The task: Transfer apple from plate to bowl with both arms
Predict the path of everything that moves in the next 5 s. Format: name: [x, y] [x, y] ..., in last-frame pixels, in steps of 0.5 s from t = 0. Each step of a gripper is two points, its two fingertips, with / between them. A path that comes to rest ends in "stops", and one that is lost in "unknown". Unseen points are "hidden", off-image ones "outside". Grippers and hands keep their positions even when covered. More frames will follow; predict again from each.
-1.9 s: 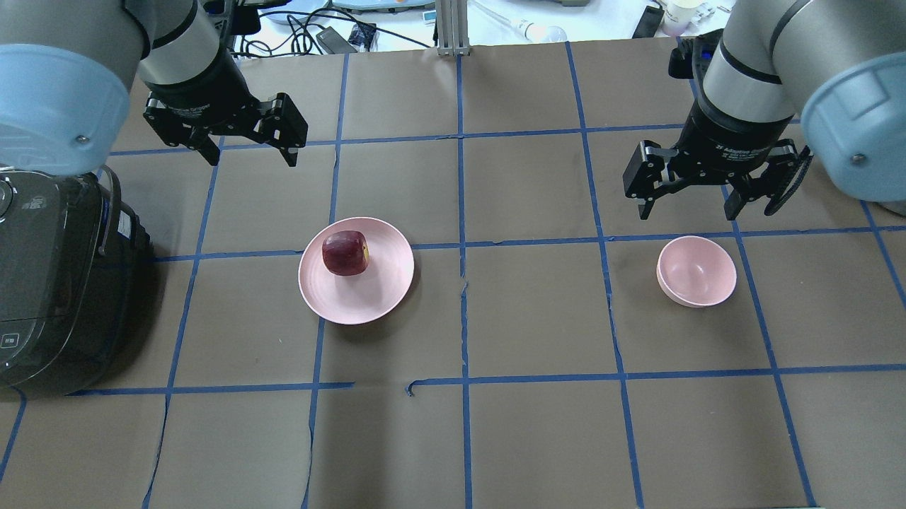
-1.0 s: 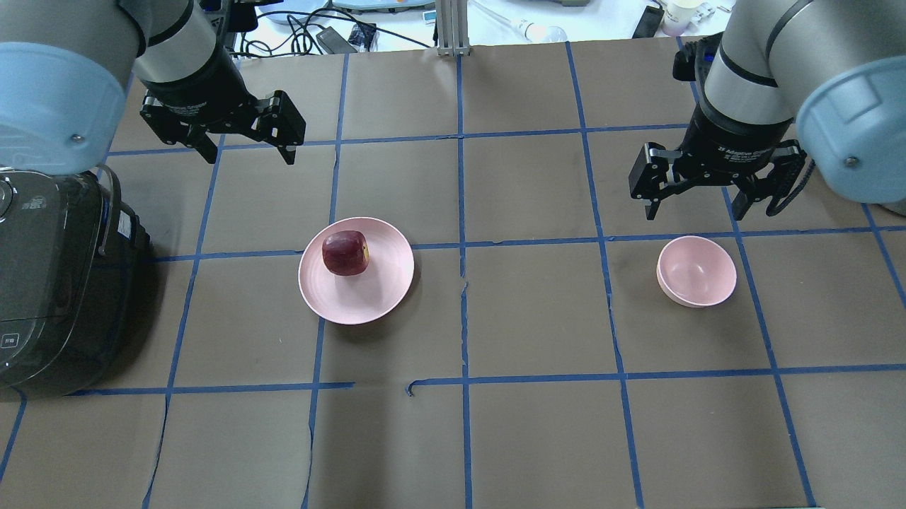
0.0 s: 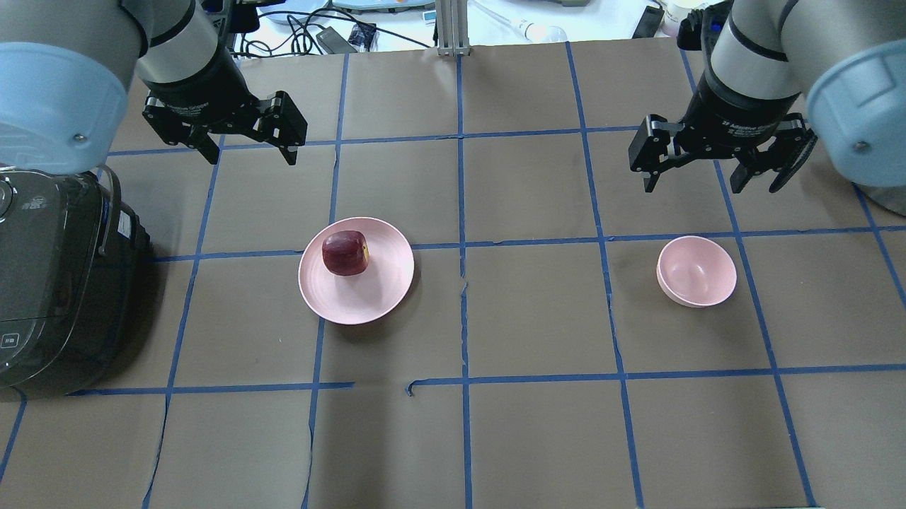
robot's right gripper: [651, 186]/[730, 187] [649, 181]/[729, 182] [635, 180]/[713, 184] [636, 181]/[713, 186] [635, 180]/[713, 185] [635, 181]/[712, 185] [635, 181]/[713, 186] [646, 170]/[717, 171] [702, 167]/[760, 160] [703, 215]/[754, 207] [690, 264]/[737, 257]

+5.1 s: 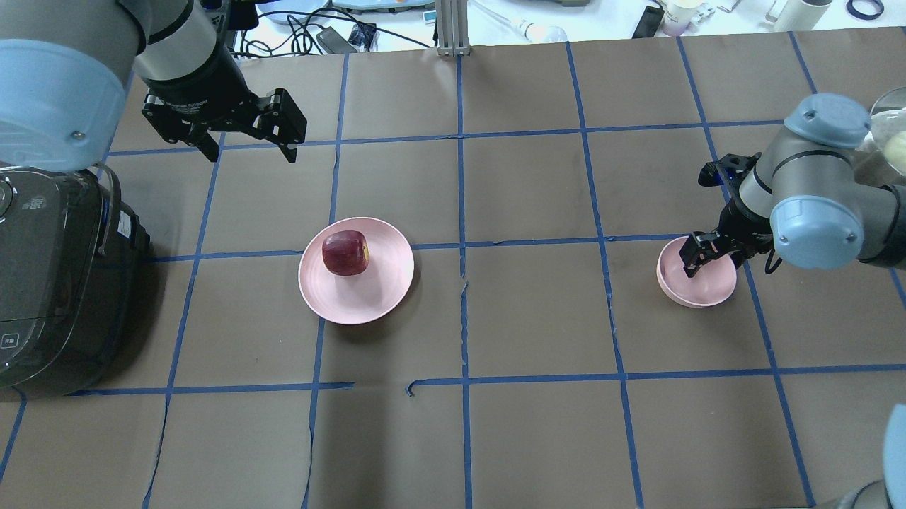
small pink bowl: [697, 271] [682, 271] [660, 256] [577, 255] [550, 267] [545, 276] stops
robot's left gripper: [219, 156]/[291, 156] [219, 155]/[290, 155] [218, 155]/[290, 155] [218, 157]/[289, 156] [219, 159]/[290, 158] [219, 159]/[290, 159] [231, 174]/[300, 173] [275, 201]/[335, 200] [312, 235]/[363, 234] [324, 243]/[373, 239] [332, 246]/[369, 242]
robot's right gripper: [689, 269]/[734, 262] [702, 275]/[711, 273] [687, 257]/[690, 256] [604, 258]/[607, 259] [574, 270]/[577, 270] [567, 275]/[581, 276] [572, 230]/[624, 232] [637, 152]/[702, 154] [678, 118]/[749, 124] [684, 113]/[758, 117] [692, 111]/[767, 115]

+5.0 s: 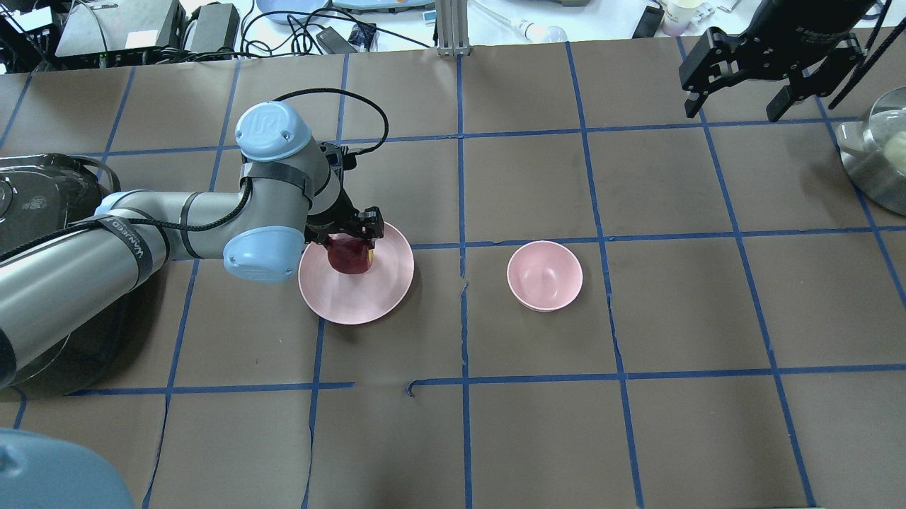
red apple: [350, 253] [402, 239] [454, 226] [515, 234] [542, 252] [549, 262] [546, 270] [545, 276] stops
robot's left gripper: [332, 246]/[369, 243] [336, 229]/[375, 225] [409, 203]/[451, 194] [491, 229]/[533, 217] [517, 247]/[557, 235] [524, 256]/[564, 245] [516, 261]/[556, 251] [511, 259]/[561, 247] [489, 224]/[544, 214] [388, 177]/[446, 169] [284, 160]/[351, 153]
robot's right gripper: [691, 111]/[767, 115] [695, 108]/[771, 112] [696, 107]/[773, 110] [697, 106]/[774, 110] [707, 104]/[784, 108] [712, 104]/[788, 109] [717, 107]/[795, 111] [719, 108]/[797, 111] [719, 109]/[797, 112] [716, 110]/[794, 114] [678, 125]/[755, 124]

